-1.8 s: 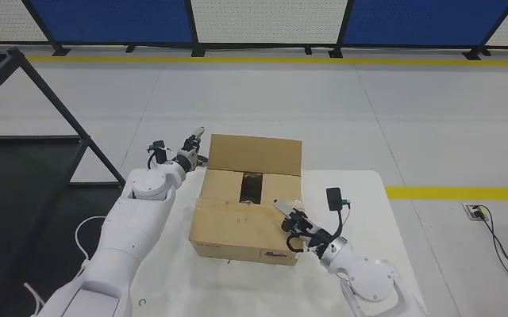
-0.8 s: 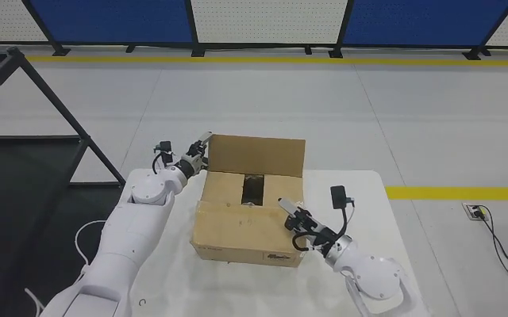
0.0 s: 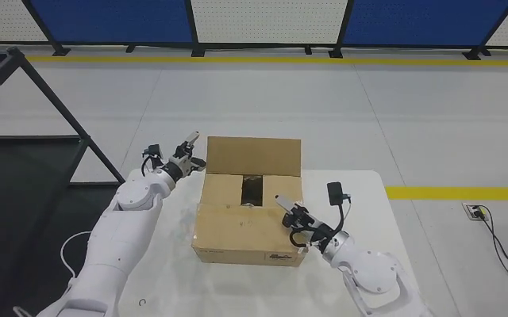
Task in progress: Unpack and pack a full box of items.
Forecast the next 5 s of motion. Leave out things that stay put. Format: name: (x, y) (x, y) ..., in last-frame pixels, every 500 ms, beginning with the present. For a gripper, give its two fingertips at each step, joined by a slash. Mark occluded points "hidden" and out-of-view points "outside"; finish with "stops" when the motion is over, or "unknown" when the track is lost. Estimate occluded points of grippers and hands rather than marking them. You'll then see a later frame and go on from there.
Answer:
brown cardboard box: (250, 208) (252, 209) (251, 215) stops
robot's left gripper: (201, 163)/(196, 131) (205, 160)/(199, 127) (206, 156)/(197, 123) (213, 166)/(210, 133) (213, 185)/(215, 150) (210, 189)/(217, 154) (211, 195)/(218, 161) (210, 203)/(220, 167) (211, 204)/(220, 167) (212, 194)/(211, 156) (211, 196)/(209, 157)
robot's right gripper: (276, 196)/(287, 214) (278, 198)/(289, 217) (278, 199)/(289, 217) (279, 197)/(290, 216) (282, 196)/(294, 216) (282, 198)/(294, 219) (283, 196)/(292, 218) (281, 183)/(286, 211) (275, 179)/(281, 207) stops

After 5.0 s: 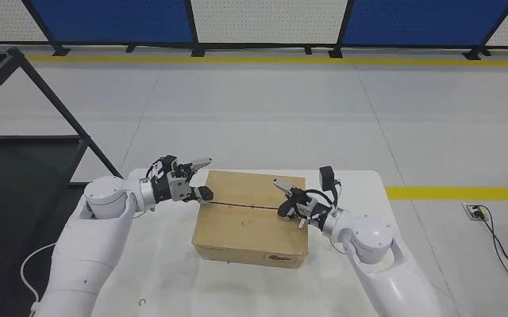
robot's left gripper: (211, 196)/(209, 157) (210, 198)/(207, 168) (210, 197)/(210, 169) (212, 200)/(214, 171) stops
robot's right gripper: (275, 178)/(282, 207) (276, 179)/(282, 208) (277, 178)/(283, 208) (317, 179)/(311, 207) (340, 194)/(332, 222) (340, 204)/(333, 231) (333, 230)/(330, 257) (326, 231)/(319, 261) (321, 227)/(307, 255) (316, 218)/(301, 246) (327, 219)/(309, 247)

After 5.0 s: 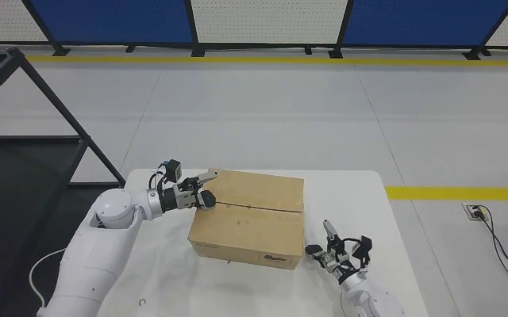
clear tape strip: (315, 237) (311, 238) (313, 237) (313, 239) (310, 239) (311, 237) (317, 232) (322, 228) (326, 226) (327, 223) (327, 221)
robot's right gripper: (327, 219)/(309, 247) (313, 220)/(298, 250) (335, 208)/(313, 235) (323, 228)/(307, 258) (310, 226)/(297, 256) (315, 219)/(299, 247) (346, 218)/(322, 242) (358, 225)/(335, 254) (355, 224)/(339, 249) (370, 224)/(350, 248) (367, 225)/(345, 247)

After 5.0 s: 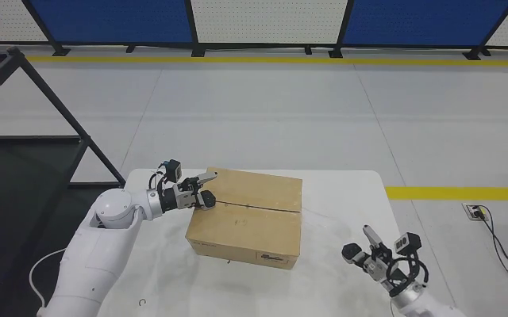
clear tape strip: (327, 221) (326, 218) (323, 217) (317, 213) (306, 205) (299, 203) (294, 202) (282, 202) (272, 204) (264, 205) (262, 205)
robot's left gripper: (212, 200)/(215, 172) (212, 200)/(215, 172) (212, 200)/(215, 172) (212, 200)/(215, 172) (211, 204)/(213, 176) (209, 205)/(208, 178) (207, 203)/(201, 175) (207, 198)/(200, 167) (207, 198)/(199, 168) (206, 198)/(198, 168) (204, 197)/(194, 167)
robot's right gripper: (367, 225)/(345, 247) (367, 227)/(341, 241) (347, 226)/(327, 235) (348, 225)/(326, 234) (300, 220)/(304, 219) (254, 221)/(279, 212) (253, 221)/(278, 213) (227, 217)/(263, 208) (200, 209)/(244, 202) (184, 210)/(229, 202) (164, 217)/(211, 205)

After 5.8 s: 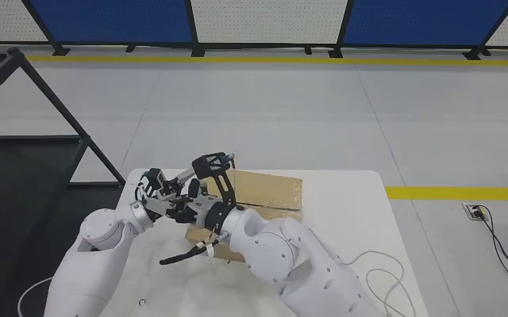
robot's left gripper: (204, 198)/(193, 168) (205, 197)/(196, 167) (206, 198)/(197, 168) (206, 199)/(199, 169) (208, 200)/(201, 173) (210, 210)/(210, 190) (210, 211)/(211, 196) (211, 213)/(219, 206) (222, 208)/(222, 207) (223, 201)/(223, 201) (222, 196)/(222, 196)
robot's right gripper: (144, 204)/(193, 186) (211, 216)/(249, 214) (224, 211)/(253, 216) (256, 200)/(278, 205) (251, 199)/(272, 208) (260, 197)/(277, 206) (257, 198)/(275, 206) (257, 202)/(275, 207) (257, 207)/(276, 211) (260, 213)/(278, 216) (248, 225)/(272, 218)

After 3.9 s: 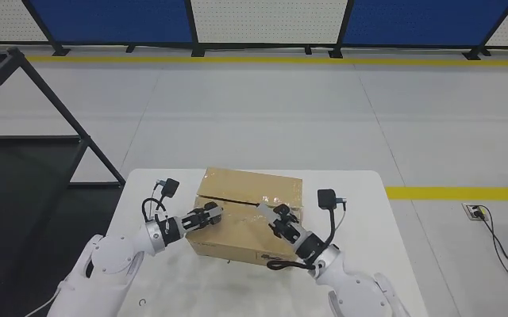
robot's left gripper: (220, 209)/(224, 208) (223, 202)/(223, 202) (222, 196)/(222, 196) (222, 192)/(222, 192) (219, 182)/(219, 181) (220, 184)/(220, 184) (219, 186)/(219, 186) (211, 195)/(217, 181) (206, 198)/(213, 180) (213, 187)/(213, 187) (213, 180)/(213, 180)
robot's right gripper: (257, 205)/(276, 210) (260, 212)/(278, 215) (248, 225)/(272, 218) (277, 194)/(290, 207) (288, 188)/(295, 206) (276, 185)/(285, 207) stops

